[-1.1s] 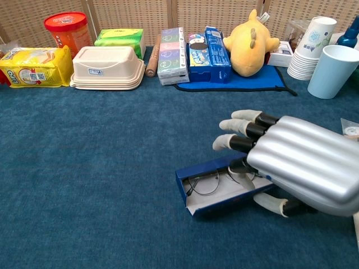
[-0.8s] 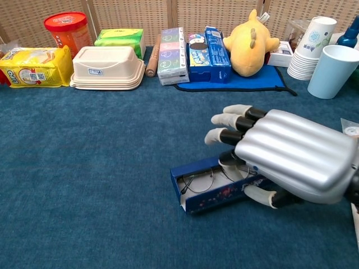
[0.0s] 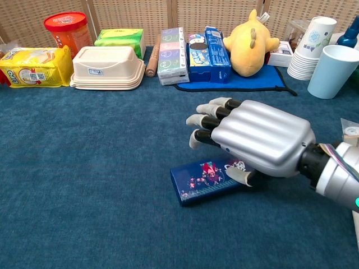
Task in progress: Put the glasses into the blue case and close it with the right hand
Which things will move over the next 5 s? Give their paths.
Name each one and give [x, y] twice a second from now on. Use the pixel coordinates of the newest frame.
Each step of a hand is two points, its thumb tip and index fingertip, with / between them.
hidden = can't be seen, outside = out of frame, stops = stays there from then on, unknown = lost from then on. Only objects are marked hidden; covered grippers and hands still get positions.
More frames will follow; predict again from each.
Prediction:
blue glasses case: [220, 175] [220, 173] [220, 173] [220, 173] [220, 174] [222, 169] [228, 139] [241, 117] [239, 120] stops
silver robot hand: [228, 171]/[193, 146] [227, 166]/[191, 140] [250, 173]/[191, 132] [255, 184]/[195, 146] [242, 191]/[187, 158] [227, 180]/[191, 156] [230, 150]/[200, 124] [245, 123]/[217, 97] [265, 110]/[230, 73] [318, 83]/[286, 48] outside

